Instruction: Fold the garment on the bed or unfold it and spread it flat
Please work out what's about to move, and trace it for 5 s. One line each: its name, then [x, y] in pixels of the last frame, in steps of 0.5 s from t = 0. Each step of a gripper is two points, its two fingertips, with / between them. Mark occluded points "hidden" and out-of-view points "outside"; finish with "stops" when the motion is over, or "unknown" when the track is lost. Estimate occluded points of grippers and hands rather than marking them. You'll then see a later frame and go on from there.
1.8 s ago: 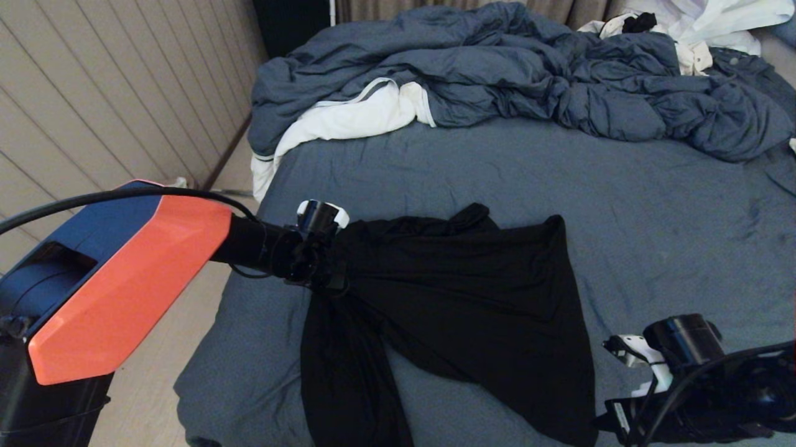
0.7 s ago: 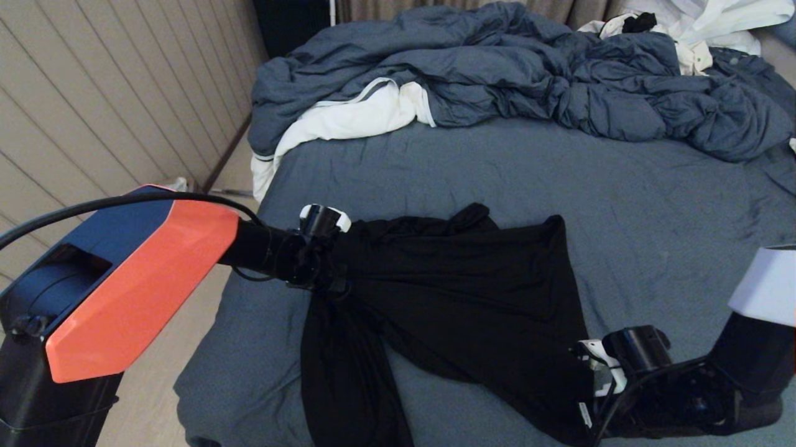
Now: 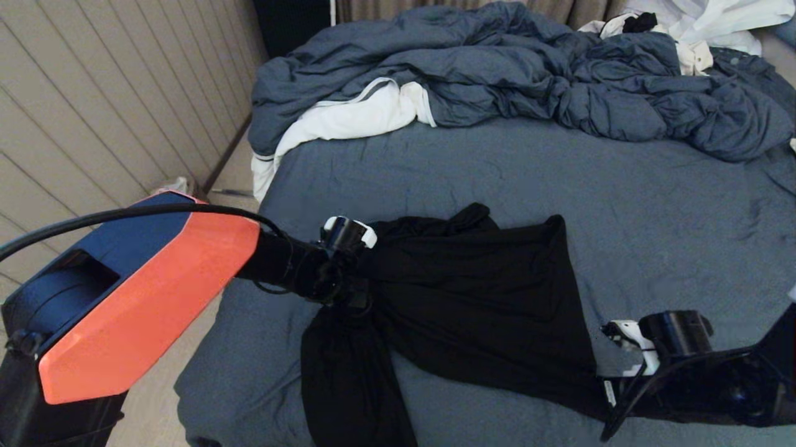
black garment: [444, 322] [458, 326] [475, 330] [493, 335] [510, 340] [525, 344] stops
robot's left gripper: [347, 294]/[348, 294] [359, 322]/[360, 322] [365, 322]/[366, 322] [381, 350]/[382, 350] [393, 372]/[394, 372] [412, 374]/[413, 375] [404, 367]/[422, 376] [388, 345]/[433, 365] [345, 292]/[399, 303] [369, 228]/[371, 228] [361, 252]/[362, 252]
robot's right gripper: [607, 407]/[608, 407] [668, 414]/[670, 414] [708, 414]/[710, 414] [726, 416]/[728, 416] [742, 423]/[744, 423] [767, 434]/[770, 434] [757, 433]/[783, 437] [739, 409]/[792, 421] [706, 336]/[752, 347] [660, 276]/[661, 277] [623, 257]/[625, 258]

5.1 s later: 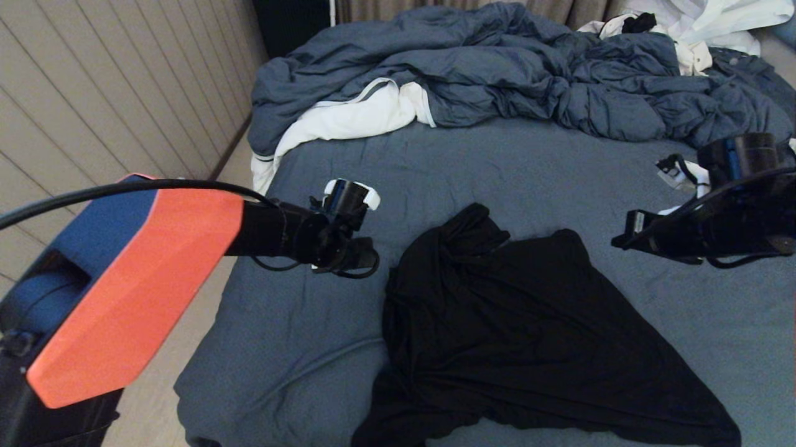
robot's left gripper: [353, 258]/[354, 258] [288, 282]/[290, 281] [205, 313]/[206, 313] [175, 326]/[176, 325] [162, 333]/[164, 333] [140, 347]/[141, 347] [138, 349]/[140, 348] [124, 365]/[126, 365] [108, 382]/[110, 382] [96, 391]/[98, 390] [91, 398]/[93, 398]
robot's right gripper: [613, 249]/[615, 249] [555, 223]/[557, 223] [498, 225]/[499, 225] [491, 232]/[493, 232] [483, 230]/[506, 232] [475, 233]/[510, 234] [482, 231]/[489, 231] [462, 205]/[464, 205] [430, 188]/[432, 188] [391, 191]/[393, 191] [370, 176]/[373, 176]

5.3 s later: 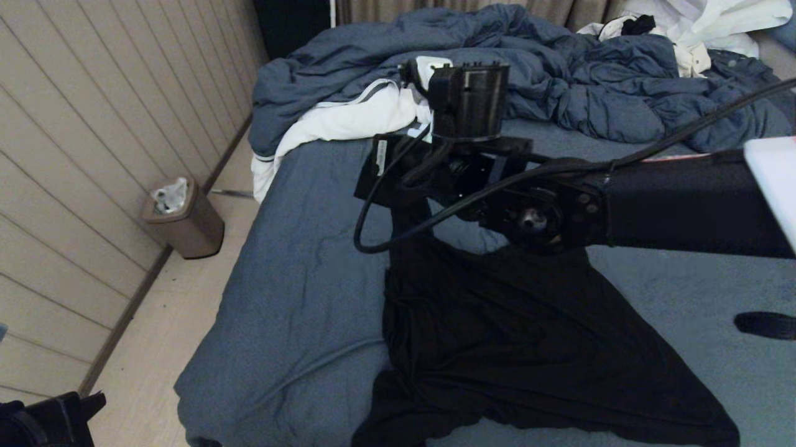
robot's left gripper: [94, 400]/[96, 399] [93, 402]/[95, 401] [89, 398]/[91, 397] [90, 396]/[92, 395] [80, 389]/[82, 389] [54, 383]/[57, 383] outside outside outside outside outside
robot's right gripper: [387, 146]/[390, 146] [407, 134]/[410, 134] [427, 161]/[429, 161] [432, 185]/[449, 184] [445, 167]/[482, 167] [524, 149]/[556, 156] [730, 201]/[732, 201] outside/[708, 303] outside outside outside

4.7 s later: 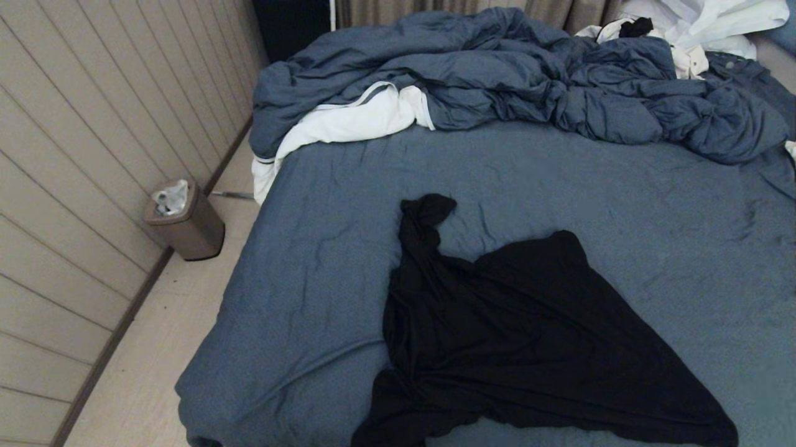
robot's left gripper: outside outside outside outside [144, 367]/[145, 366] [323, 338]/[324, 338] [328, 365]/[329, 365] [156, 382]/[158, 381] outside outside outside

